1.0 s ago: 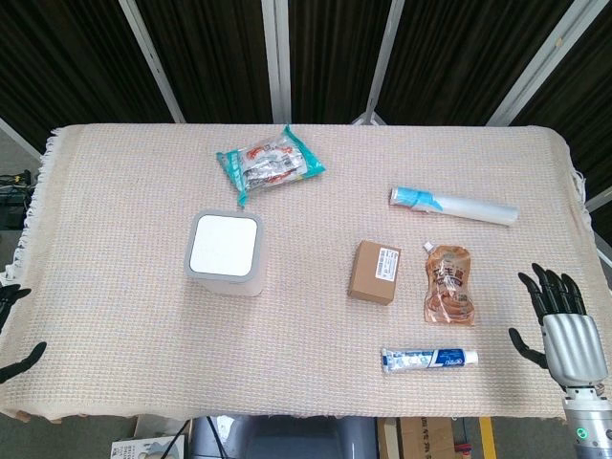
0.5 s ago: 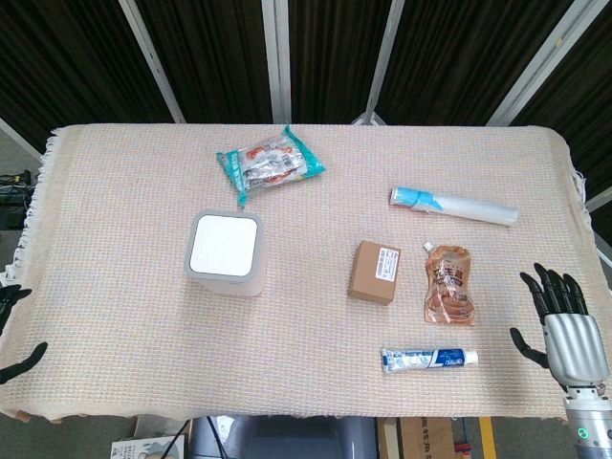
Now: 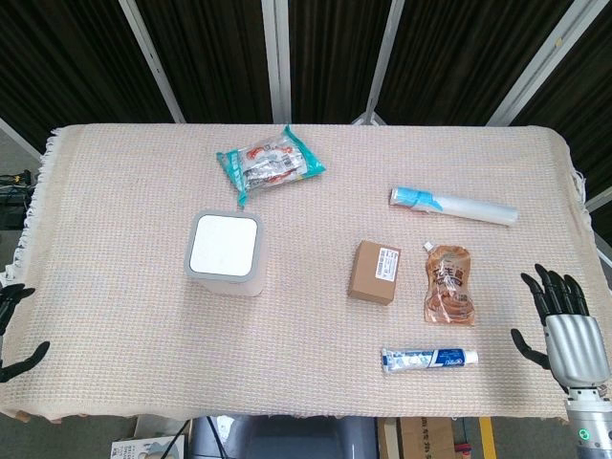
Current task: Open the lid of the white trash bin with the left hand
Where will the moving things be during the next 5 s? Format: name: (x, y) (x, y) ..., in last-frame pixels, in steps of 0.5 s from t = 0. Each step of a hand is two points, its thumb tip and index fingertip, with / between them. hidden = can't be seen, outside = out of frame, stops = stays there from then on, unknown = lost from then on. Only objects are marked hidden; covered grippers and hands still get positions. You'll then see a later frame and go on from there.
white trash bin lid: (224, 245) (224, 245) (224, 245) (224, 245) (224, 245) (225, 246) (224, 231) (224, 212) stops
left robot hand: (48, 342)/(34, 290) (94, 300)/(95, 249) (149, 263)/(165, 242) (197, 270)/(212, 251) (208, 276)/(223, 259) (211, 280)/(226, 262) (191, 284)/(204, 257) (126, 312)/(128, 269) (67, 341)/(57, 291) (50, 344)/(36, 294) (49, 345)/(34, 296)

